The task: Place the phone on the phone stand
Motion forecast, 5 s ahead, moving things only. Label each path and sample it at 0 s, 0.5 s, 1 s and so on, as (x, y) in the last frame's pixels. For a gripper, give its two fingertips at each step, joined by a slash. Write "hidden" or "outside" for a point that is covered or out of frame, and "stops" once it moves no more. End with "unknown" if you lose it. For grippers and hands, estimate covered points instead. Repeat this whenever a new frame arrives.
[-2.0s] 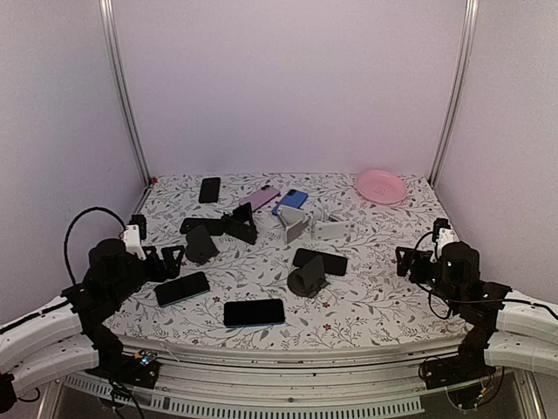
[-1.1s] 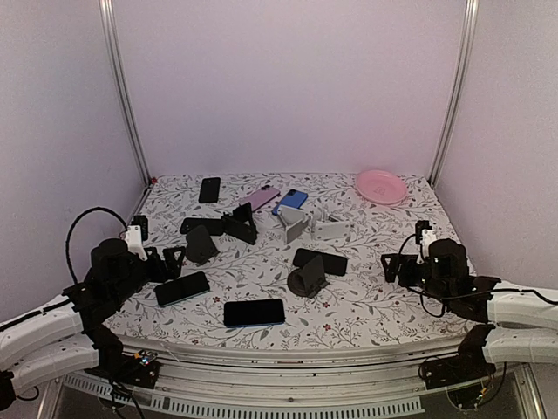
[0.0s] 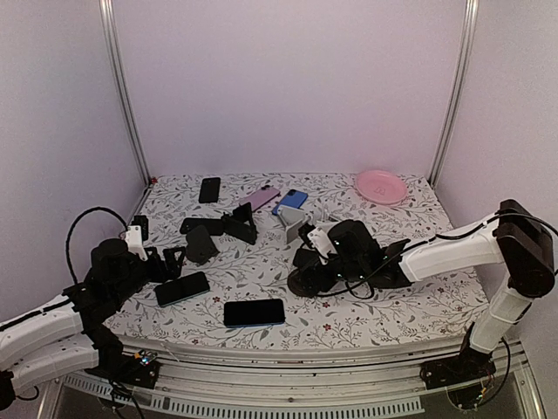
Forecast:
dark round-base phone stand: (307, 278) (307, 278) (306, 282) (306, 284) (307, 281) (322, 268) (378, 261) (383, 268) (385, 272) stops
robot's right gripper: (293, 278)/(319, 258) (293, 283)/(314, 264) (290, 284)/(312, 265) (292, 282)/(319, 267) (294, 277)/(318, 268) (310, 261)/(335, 254) (370, 252)/(394, 250) (374, 260)/(396, 257) (378, 262)/(400, 261) (378, 255)/(409, 255) (356, 225)/(388, 223)

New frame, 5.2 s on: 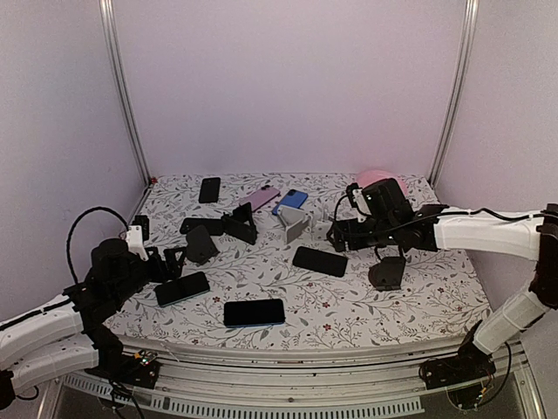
black phone: (320, 261) (320, 261) (313, 264) (305, 268) (303, 270) (304, 273) (302, 276) (290, 284) (280, 291) (277, 295) (281, 296)
robot's left gripper: (158, 250)/(186, 250) (158, 248)/(185, 249) (158, 248)/(185, 249) (158, 249)/(185, 249) (158, 249)/(185, 249) (196, 258)/(223, 259) (235, 269)/(256, 263) (260, 283)/(272, 272) (265, 287)/(273, 276) (264, 280)/(278, 271) (266, 286)/(296, 294)
robot's right gripper: (329, 235)/(359, 230) (308, 247)/(336, 241) (308, 257)/(335, 251) (293, 283)/(322, 273) (291, 281)/(322, 272) (294, 281)/(318, 275) (300, 287)/(324, 282) (288, 300)/(312, 293) (280, 290)/(296, 286) (285, 286)/(309, 282) (306, 264)/(338, 265)

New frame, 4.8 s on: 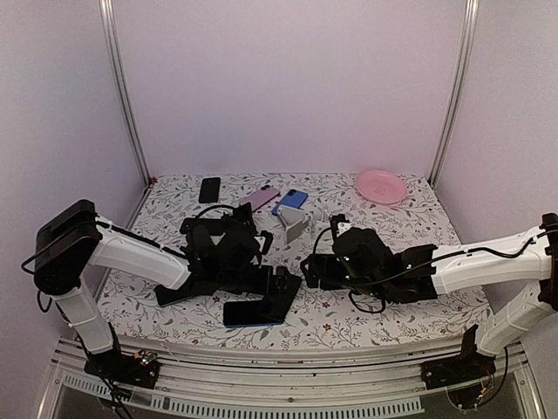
black phone: (281, 296) (281, 296) (281, 295) (281, 283) (294, 281) (299, 279) (308, 282) (308, 291) (308, 290) (309, 274) (315, 269)
robot's left gripper: (266, 279)/(294, 281) (271, 286)/(301, 300) (275, 285)/(297, 296) (268, 270)/(292, 283) (287, 262)/(311, 282) (291, 262)/(318, 289) (280, 269)/(291, 295) (294, 303)/(293, 319) (296, 312)/(296, 314) (300, 294)/(301, 296) (305, 284)/(306, 286)
robot's right gripper: (302, 264)/(333, 264) (307, 267)/(338, 267) (309, 264)/(338, 267) (306, 263)/(332, 267) (302, 262)/(315, 265) (308, 261)/(311, 261) (319, 262)/(321, 260) (318, 274)/(319, 271) (314, 270)/(315, 266) (312, 245)/(335, 239) (309, 242)/(337, 245)

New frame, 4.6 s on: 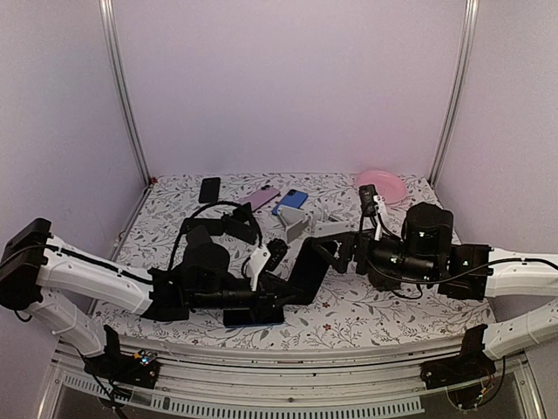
black phone: (310, 271) (316, 268) (322, 265) (318, 266) (324, 262) (347, 256) (381, 250) (394, 255) stops
robot's left gripper: (300, 291)/(301, 293) (305, 284)/(306, 286) (314, 283)/(316, 285) (310, 283)/(312, 285) (312, 279)/(315, 282) (312, 257)/(338, 280) (275, 253)/(305, 270) (255, 247)/(284, 262) (247, 250)/(276, 265) (238, 251)/(265, 264) (235, 254)/(263, 268)
robot's right gripper: (313, 243)/(337, 239) (310, 242)/(337, 245) (313, 242)/(336, 245) (308, 241)/(331, 244) (310, 237)/(335, 240) (341, 220)/(366, 225) (377, 223)/(404, 226) (382, 236)/(410, 235) (384, 235)/(411, 235) (382, 233)/(407, 233) (382, 239)/(408, 238)

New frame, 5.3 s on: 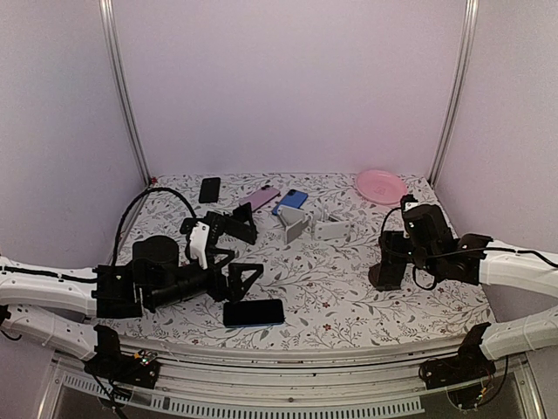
robot's left gripper: (234, 254)/(262, 267) (234, 253)/(261, 266) (234, 253)/(261, 266) (233, 254)/(261, 267) (232, 254)/(259, 267) (230, 252)/(257, 266) (231, 252)/(259, 265) (263, 235)/(288, 243) (275, 222)/(293, 228) (287, 226)/(299, 232) (293, 225)/(297, 227)
robot's right gripper: (382, 239)/(408, 238) (382, 243)/(407, 243) (383, 244)/(408, 245) (382, 243)/(407, 245) (376, 239)/(408, 242) (377, 232)/(411, 236) (380, 222)/(414, 226) (368, 219)/(401, 221) (362, 221)/(396, 223) (365, 218)/(397, 221) (366, 219)/(398, 222)

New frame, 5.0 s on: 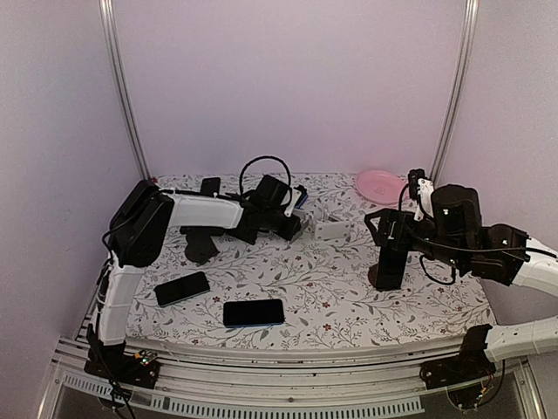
white folding phone stand: (295, 224) (287, 229) (284, 229) (282, 227) (285, 232) (289, 245) (289, 258) (291, 264) (294, 269) (300, 292) (302, 299)
robot's left gripper: (292, 225)/(298, 228) (286, 228)/(287, 228) (278, 224)/(279, 225) (274, 224)/(274, 225) (275, 228)/(276, 229) (278, 246)/(278, 247) (280, 256)/(280, 257) (285, 261)/(285, 262) (287, 256)/(289, 260) (282, 235)/(293, 245) (271, 260)/(284, 269)
robot's right gripper: (366, 218)/(398, 222) (365, 220)/(398, 223) (360, 225)/(393, 227) (345, 227)/(379, 227) (327, 232)/(360, 229) (314, 238)/(338, 226) (309, 251)/(324, 241) (313, 250)/(315, 249) (317, 252)/(318, 251) (319, 243)/(320, 242) (317, 243)/(332, 241)

